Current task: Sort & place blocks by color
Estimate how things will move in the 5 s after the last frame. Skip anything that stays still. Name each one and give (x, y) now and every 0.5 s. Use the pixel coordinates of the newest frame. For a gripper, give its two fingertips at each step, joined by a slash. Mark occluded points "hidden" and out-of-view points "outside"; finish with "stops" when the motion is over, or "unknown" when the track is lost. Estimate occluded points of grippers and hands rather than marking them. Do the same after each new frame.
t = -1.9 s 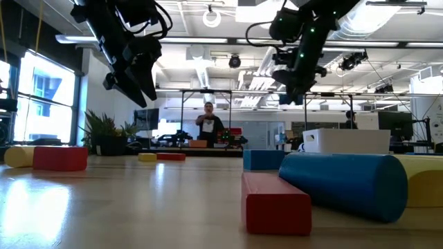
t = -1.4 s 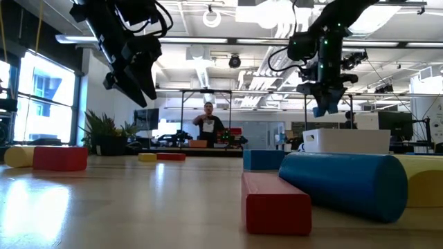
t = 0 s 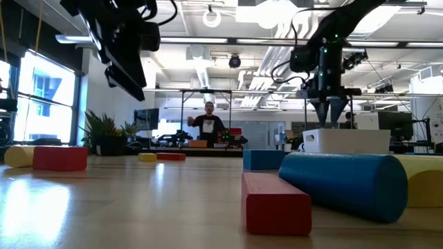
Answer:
red rectangular block: (60, 158) (60, 158) (60, 158) (60, 158) (60, 158) (60, 158) (60, 159) (69, 155) (122, 130) (173, 91) (200, 66)
robot's left gripper: (143, 102)/(145, 93) (126, 96)/(121, 85) (91, 102)/(72, 93) (87, 115)/(63, 113) (84, 129)/(58, 131) (76, 153)/(46, 158) (72, 170)/(44, 176) (70, 169)/(56, 172) (116, 146)/(109, 147) (179, 106)/(176, 104) (226, 64)/(226, 60)
robot's right gripper: (323, 125)/(332, 124) (311, 106)/(320, 107) (302, 96)/(312, 99) (298, 88)/(310, 92) (298, 83)/(311, 87) (298, 82)/(311, 87) (298, 82)/(311, 87) (297, 81)/(309, 86) (268, 62)/(283, 75) (245, 28)/(251, 47) (241, 20)/(243, 37)

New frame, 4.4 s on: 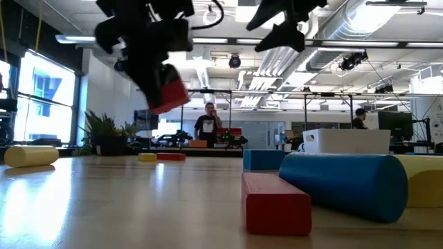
red rectangular block: (167, 96) (194, 71) (221, 47) (243, 28) (246, 32) (286, 45) (387, 33) (439, 10) hidden hidden hidden
robot's left gripper: (166, 116)/(161, 114) (220, 72)/(219, 69) (238, 49)/(240, 44) (243, 42)/(245, 37) (242, 45)/(246, 37) (235, 56)/(239, 46) (226, 64)/(230, 56) (226, 65)/(229, 56) (226, 64)/(229, 56) (224, 66)/(228, 61) (216, 75)/(220, 70)
robot's right gripper: (248, 32)/(255, 51) (243, 23)/(246, 41) (239, 13)/(240, 31) (237, 13)/(238, 28) (239, 19)/(240, 27) (272, 39)/(273, 49) (365, 32)/(365, 46) outside outside outside outside

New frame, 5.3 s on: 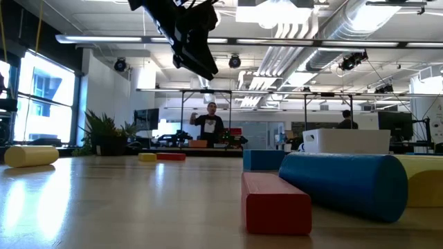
blue rectangular block: (264, 160) (264, 160) (264, 160) (264, 160) (266, 155) (269, 144) (272, 133) (286, 116) (313, 101) (336, 113) (339, 122)
robot's left gripper: (210, 80)/(214, 76) (196, 89)/(201, 87) (184, 96)/(192, 91) (172, 101)/(181, 96) (171, 101)/(180, 96) (171, 101)/(180, 96) (171, 101)/(180, 96) (171, 101)/(180, 96) (172, 101)/(181, 96) (172, 101)/(182, 96) (181, 98)/(187, 94)
robot's right gripper: outside (328, 42)/(339, 59) (263, 53)/(263, 57) (263, 103)/(254, 106) (272, 146)/(260, 147) (272, 161)/(265, 161) (277, 153)/(275, 153) (285, 115)/(285, 114) (316, 98)/(319, 96) (336, 113)/(339, 111) (339, 128)/(342, 127)

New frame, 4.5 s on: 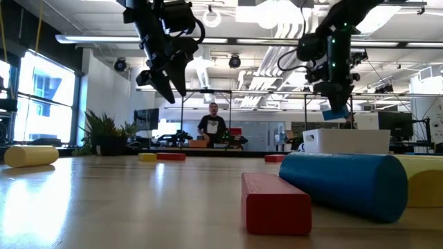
blue rectangular block: (336, 113) (339, 122) (342, 128) hidden hidden hidden hidden hidden hidden hidden hidden
flat red block: (170, 156) (170, 156) (170, 156) (170, 156) (170, 156) (170, 156) (170, 156) (169, 156) (170, 154) (181, 142) (219, 96)
robot's left gripper: (172, 101)/(182, 96) (181, 98)/(187, 94) (180, 99)/(183, 98) (174, 118)/(176, 117) (176, 129)/(175, 131) (171, 143)/(167, 147) (175, 144)/(170, 149) (172, 156)/(166, 161) (169, 158)/(168, 159) (186, 139)/(185, 140) (221, 98)/(222, 96)
robot's right gripper: (336, 113)/(339, 111) (339, 128)/(342, 127) (337, 131)/(344, 128) (331, 127)/(340, 126) (319, 105)/(329, 106) (311, 100)/(321, 102) (308, 99)/(318, 101) (308, 99)/(318, 101) (306, 98)/(316, 100) (290, 87)/(298, 93) (268, 59)/(273, 72)

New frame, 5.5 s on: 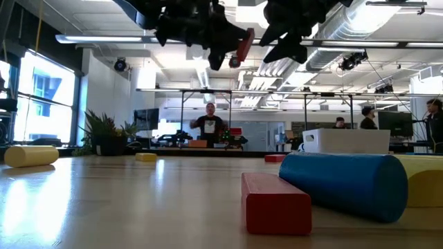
flat red block: (245, 45) (248, 34) (248, 31) (248, 32) (249, 32) (250, 30) (259, 43) (286, 51) hidden hidden hidden
robot's left gripper: (248, 44)/(248, 40) (251, 34)/(251, 29) (252, 31)/(252, 26) (252, 31)/(251, 26) (252, 31)/(252, 26) (253, 27)/(253, 21) (253, 32)/(253, 22) (249, 39)/(250, 29) (246, 48)/(247, 40) (244, 56)/(245, 49) (244, 56)/(245, 49)
robot's right gripper: (260, 48)/(264, 62) (254, 49)/(259, 61) (246, 41)/(251, 54) (244, 39)/(250, 52) (240, 36)/(247, 50) (240, 35)/(243, 41) (248, 48)/(251, 54) (279, 58)/(283, 65) (372, 41)/(379, 50) outside outside

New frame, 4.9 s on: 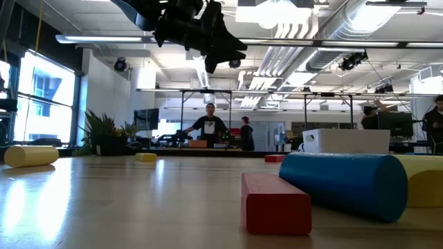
robot's left gripper: (244, 56)/(245, 49) (244, 55)/(245, 49) (233, 63)/(234, 58) (215, 64)/(217, 61) (196, 59)/(197, 56) (189, 62)/(190, 59) stops
robot's right gripper: outside outside outside (411, 94)/(424, 101) (381, 103)/(387, 108) (381, 104)/(398, 107) (381, 105)/(388, 109) (416, 140)/(419, 143) (424, 160)/(424, 161) (430, 173)/(430, 174) (374, 164)/(377, 166)

